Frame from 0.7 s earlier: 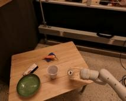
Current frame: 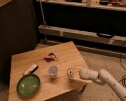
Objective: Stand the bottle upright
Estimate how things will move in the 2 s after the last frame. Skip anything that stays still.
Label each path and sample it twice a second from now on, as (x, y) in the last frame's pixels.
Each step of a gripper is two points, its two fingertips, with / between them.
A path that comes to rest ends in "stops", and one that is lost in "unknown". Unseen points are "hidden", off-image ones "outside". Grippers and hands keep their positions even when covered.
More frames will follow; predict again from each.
clear bottle with white neck: (71, 74) (69, 72) (69, 71) (70, 72) (70, 74)
robot's right gripper: (70, 70)/(70, 69) (68, 68)/(68, 67) (69, 68)/(70, 67) (70, 69)/(71, 67) (69, 73)/(72, 64)

